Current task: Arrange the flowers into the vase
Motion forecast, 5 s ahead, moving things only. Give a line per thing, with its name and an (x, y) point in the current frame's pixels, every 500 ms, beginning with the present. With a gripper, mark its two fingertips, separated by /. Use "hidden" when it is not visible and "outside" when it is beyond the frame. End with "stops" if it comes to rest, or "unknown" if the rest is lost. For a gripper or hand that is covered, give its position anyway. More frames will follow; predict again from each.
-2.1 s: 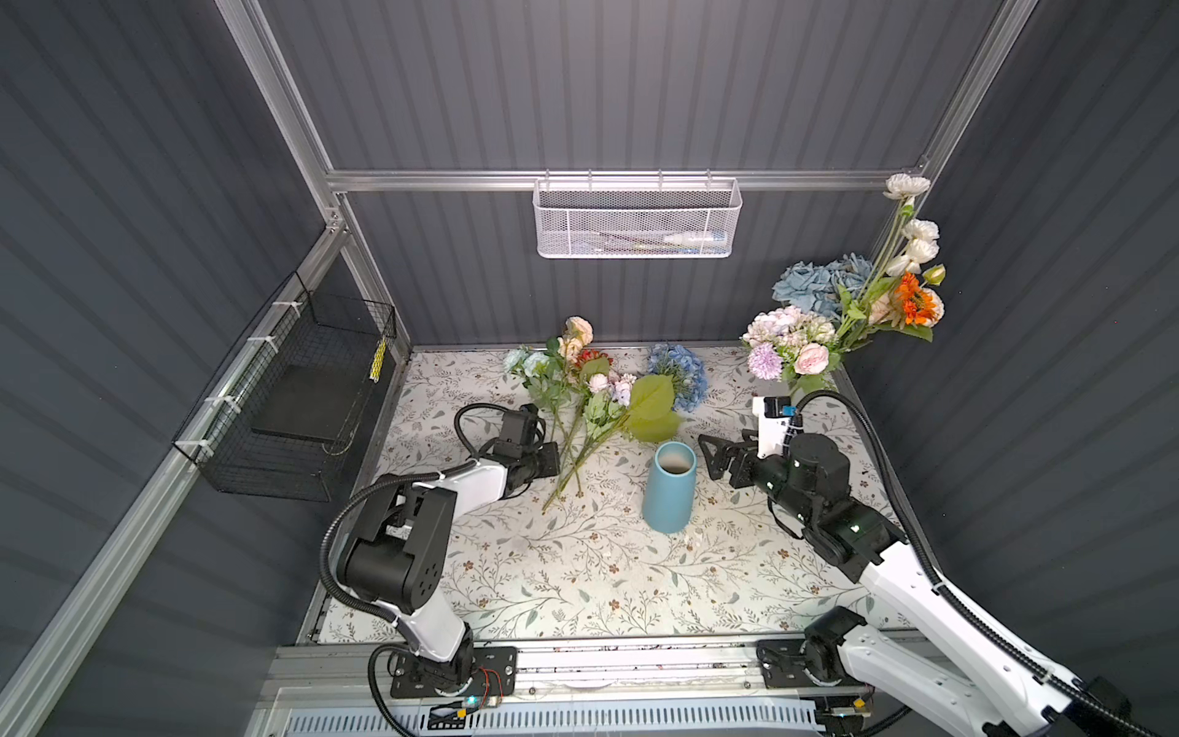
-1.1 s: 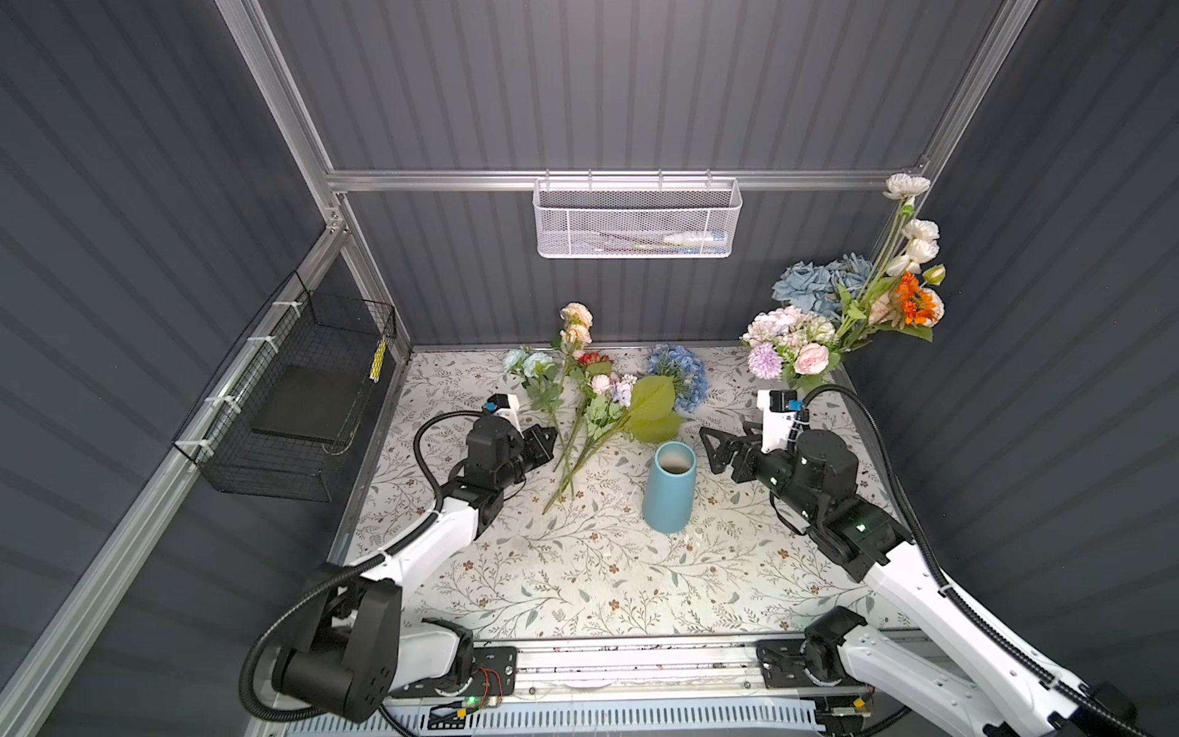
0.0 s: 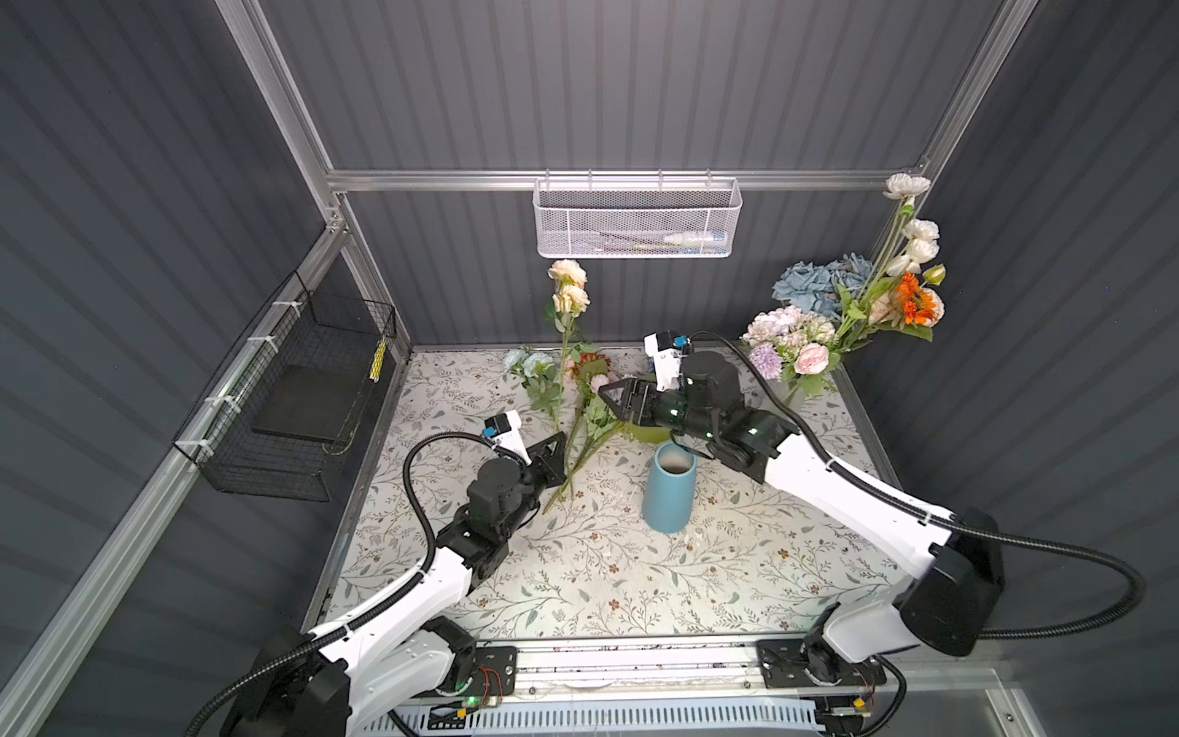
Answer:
cream rose stem: (567, 341) (595, 332) (602, 324) (608, 328) (688, 254) (706, 243) (709, 246) (702, 272) (680, 332) stops
left gripper: (562, 431)/(566, 435) (584, 439)/(588, 442) (593, 442)/(597, 446) (586, 429)/(613, 433) (578, 420)/(597, 424) (585, 415)/(602, 419) (595, 410)/(614, 415) (609, 409)/(630, 414) (630, 413)/(652, 418) (662, 401)/(682, 408) (676, 394)/(684, 400)
right gripper: (599, 391)/(623, 381) (571, 398)/(593, 383) (577, 402)/(595, 389) (588, 405)/(595, 402) (646, 368)/(652, 365) (665, 363)/(671, 359) (674, 365)/(680, 362) (677, 385)/(683, 381) (670, 429)/(676, 426) stops

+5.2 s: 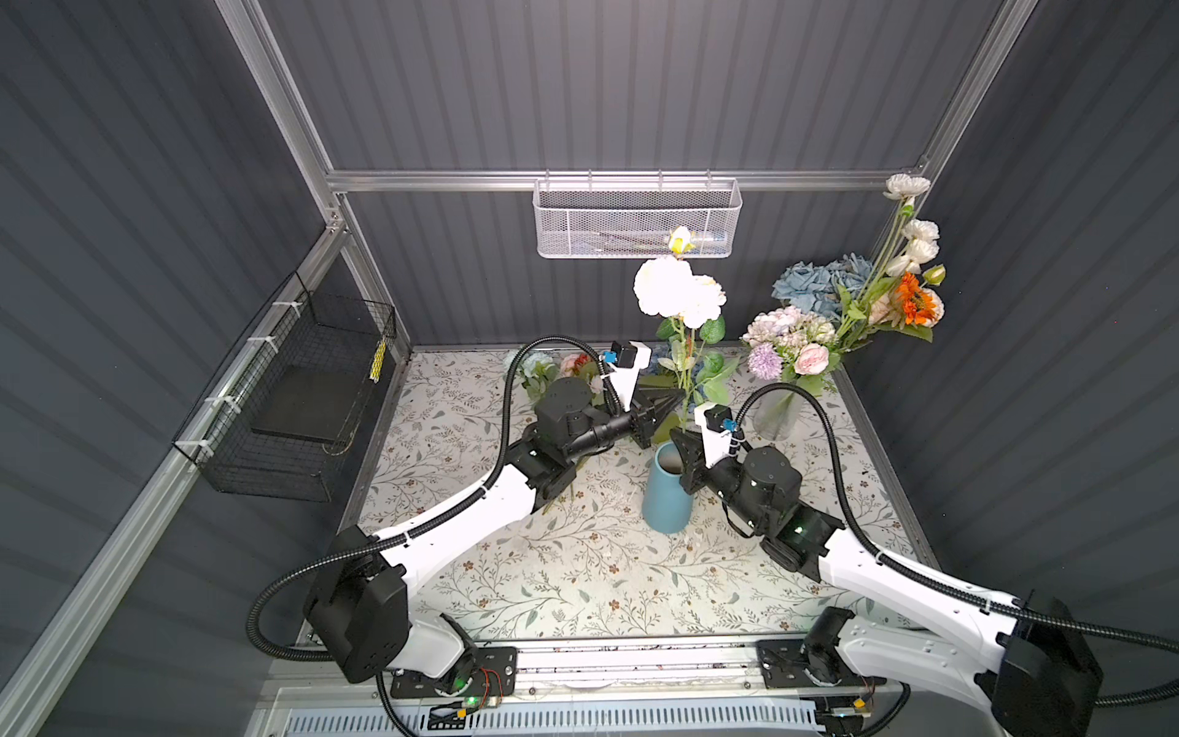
cream rose stem: (683, 332) (678, 335) (685, 378) (691, 387) (680, 380) stops
pale blue flower stem: (542, 391) (542, 391) (542, 391) (542, 391) (542, 391) (542, 391) (542, 391) (542, 391) (545, 387) (530, 375) (508, 316)
left gripper: (682, 391)/(685, 396) (680, 391)/(683, 394) (680, 426)/(683, 429) (693, 444)/(696, 450) (625, 430)/(639, 433) (549, 418)/(562, 420) (551, 429)/(566, 440) (554, 431)/(571, 444) (559, 440)/(566, 446) (552, 429)/(557, 434) (535, 383)/(539, 386)
right gripper: (670, 431)/(676, 427) (658, 444)/(693, 422) (706, 435)/(757, 416) (713, 433)/(764, 418) (713, 429)/(764, 415) (713, 426)/(764, 413) (713, 431)/(766, 416) (715, 431)/(766, 416) (714, 430)/(766, 416) (712, 427)/(764, 412) (709, 421)/(758, 407)

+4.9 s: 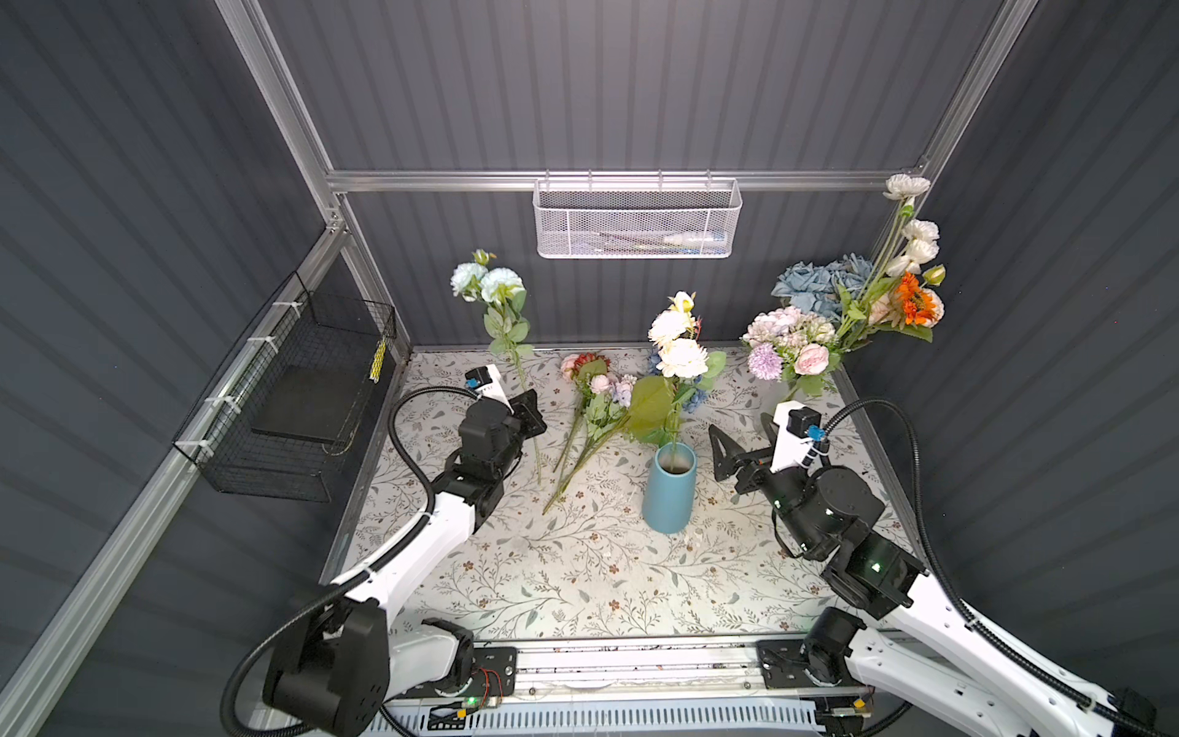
pale blue flower stem: (505, 328) (536, 277) (629, 267) (704, 299) (730, 318) (739, 324) (777, 322) (774, 297) (719, 321) (692, 349) (684, 366)
left gripper: (532, 389)/(536, 392) (557, 368)/(563, 371) (622, 387)/(627, 391) (669, 421)/(672, 425) (680, 429)/(691, 440) (658, 411)/(698, 448) (617, 405)/(660, 423) (585, 404)/(625, 408) (579, 405)/(618, 410) (576, 406)/(613, 409) (574, 408)/(609, 410)
right gripper: (709, 424)/(761, 411) (703, 414)/(740, 396) (678, 412)/(700, 394) (673, 410)/(690, 394) (675, 406)/(680, 401) (684, 408)/(690, 404) (718, 405)/(724, 401) (720, 379)/(726, 375) (693, 394)/(698, 390) (679, 419)/(690, 412) (675, 438)/(695, 426)

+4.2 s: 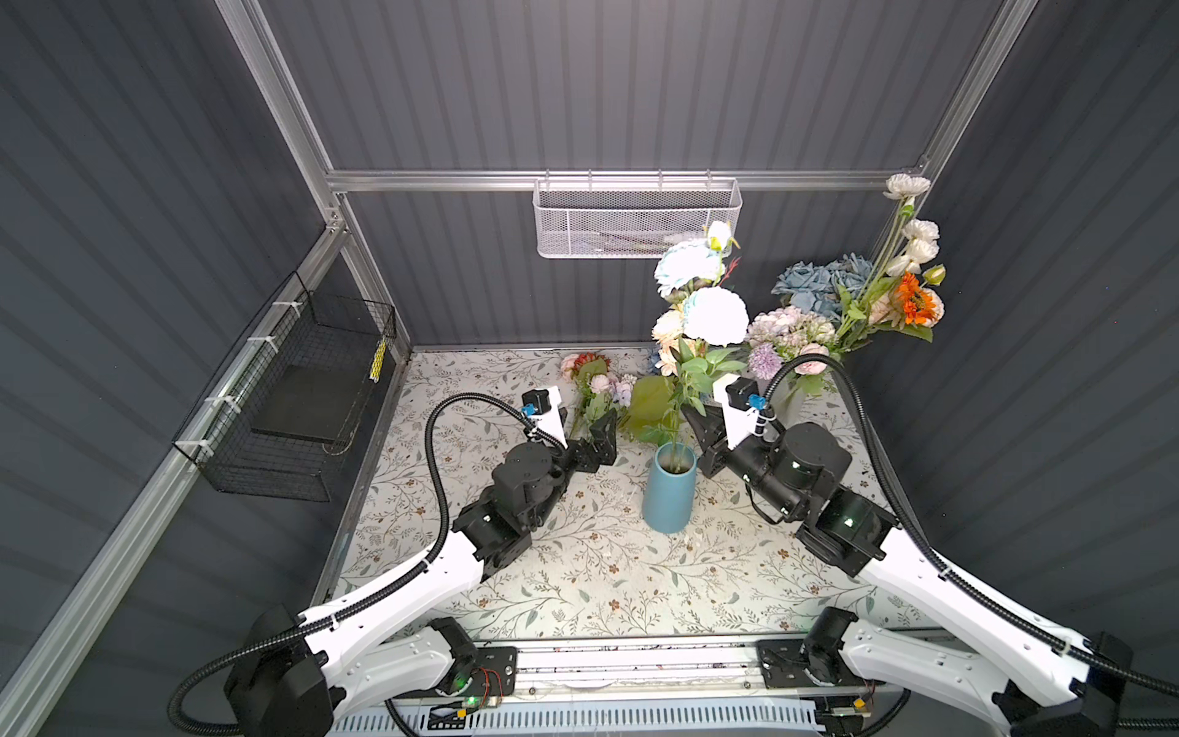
pale blue flower stem: (696, 339) (689, 356) (681, 373) (669, 382) (650, 380) stops
left gripper: (577, 405)/(615, 409) (575, 407)/(611, 410) (574, 408)/(607, 410) (577, 418)/(605, 420) (586, 439)/(609, 444) (598, 446)/(618, 457) (596, 450)/(614, 463) (598, 457)/(607, 464) stops
right gripper: (682, 407)/(687, 404) (677, 426)/(692, 418) (673, 445)/(697, 432) (685, 450)/(713, 439) (721, 434)/(744, 436) (735, 429)/(757, 436) stops

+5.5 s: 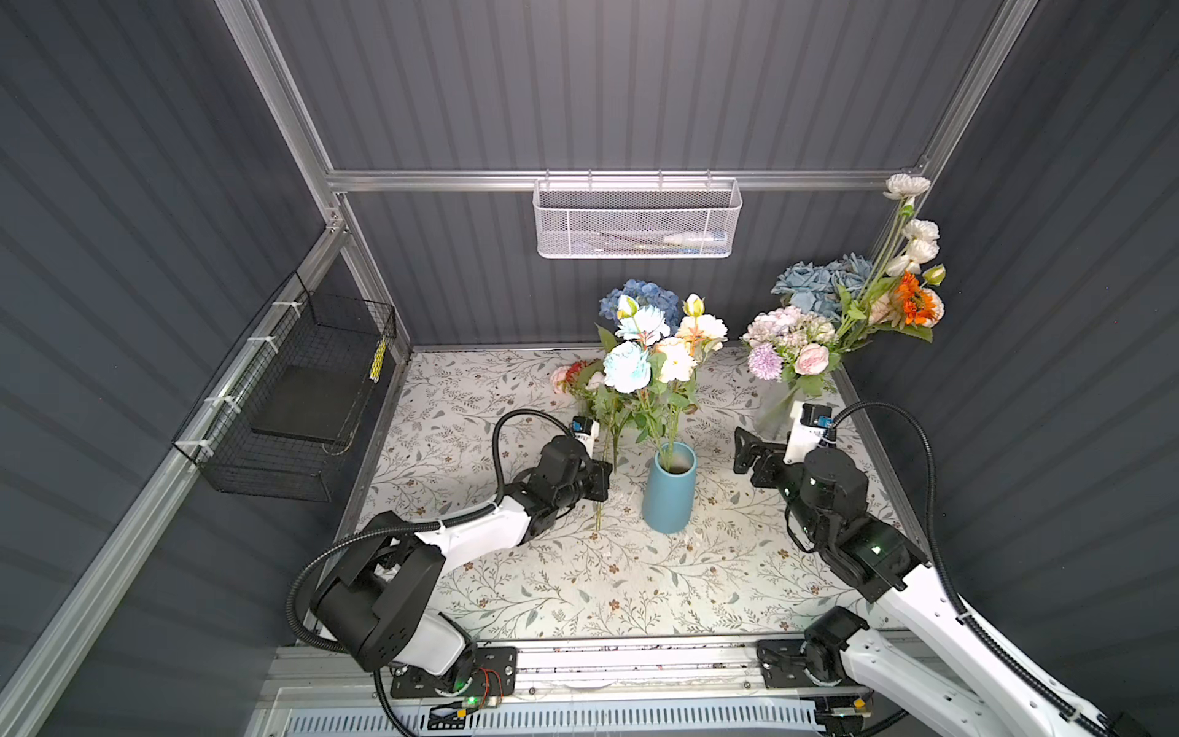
blue hydrangea stem: (628, 361) (602, 370) (576, 380) (567, 364) (570, 332) (560, 279) (537, 198) (629, 178) (781, 210) (838, 249) (847, 258)
small pink flower sprig: (604, 411) (597, 416) (590, 422) (584, 422) (579, 418) (580, 432) (582, 442) stops
left gripper: (604, 464)/(610, 468) (586, 471)/(591, 475) (567, 478)/(573, 482) (564, 469)/(569, 473) (570, 450)/(576, 454) (570, 417)/(574, 422) (572, 382)/(575, 388) (627, 392)/(631, 398) (703, 426)/(707, 432) (723, 439)/(728, 446) (719, 435)/(732, 452)
right gripper: (735, 429)/(757, 437) (737, 429)/(759, 436) (738, 428)/(760, 435) (739, 427)/(761, 435) (740, 427)/(762, 435) (739, 426)/(763, 434) (734, 415)/(769, 419) (735, 405)/(773, 396) (737, 402)/(766, 380) (727, 400)/(742, 387) (728, 398)/(735, 392)

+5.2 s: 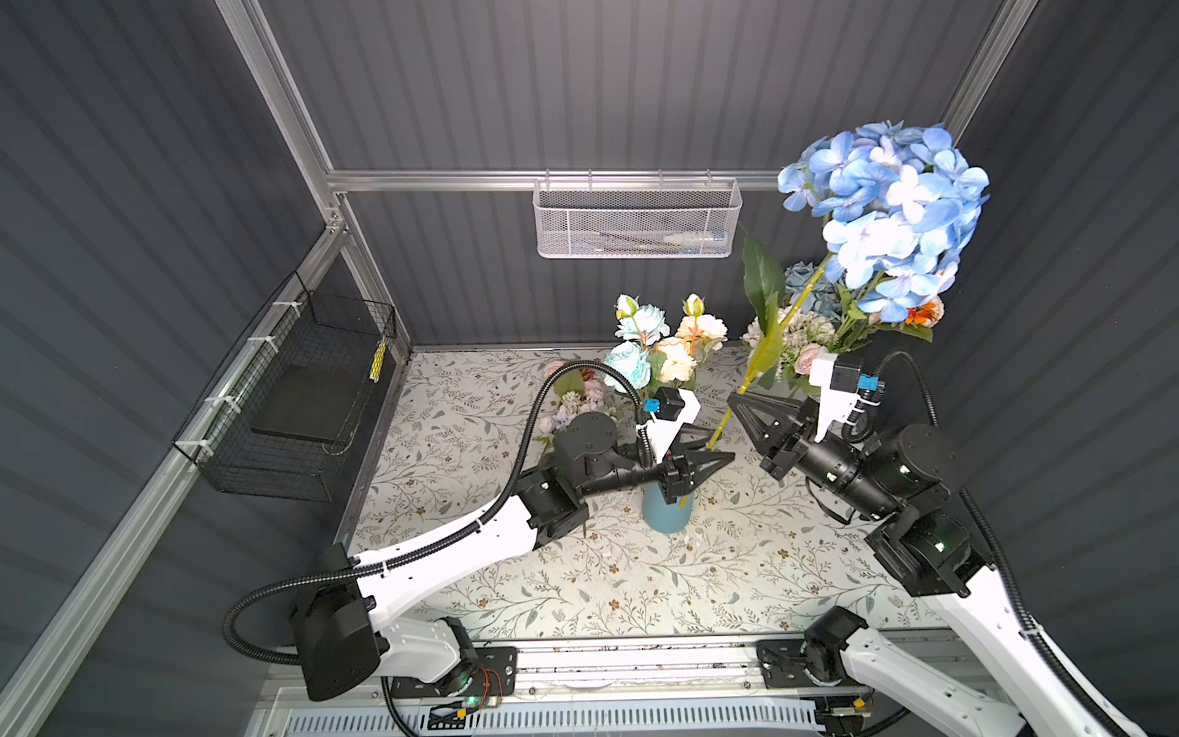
blue hydrangea stem: (847, 260) (849, 265) (840, 258) (797, 304) (771, 352) (707, 372) (723, 390) (730, 381) stops
left gripper: (715, 431)/(735, 455) (696, 407)/(731, 459) (678, 398)/(717, 444) (675, 398)/(714, 443) (674, 398)/(711, 442) (674, 398)/(711, 442) (672, 400)/(709, 444) (632, 410)/(680, 449) (554, 431)/(599, 439) (524, 449)/(551, 449) (560, 462)/(584, 468)
right gripper: (728, 398)/(735, 392) (735, 400)/(741, 394) (731, 381)/(737, 378) (716, 398)/(722, 394) (703, 425)/(709, 421) (679, 448)/(684, 444) (687, 455)/(700, 445) (694, 450)/(727, 433) (706, 452)/(748, 439) (714, 459)/(755, 448) (722, 457)/(757, 450)

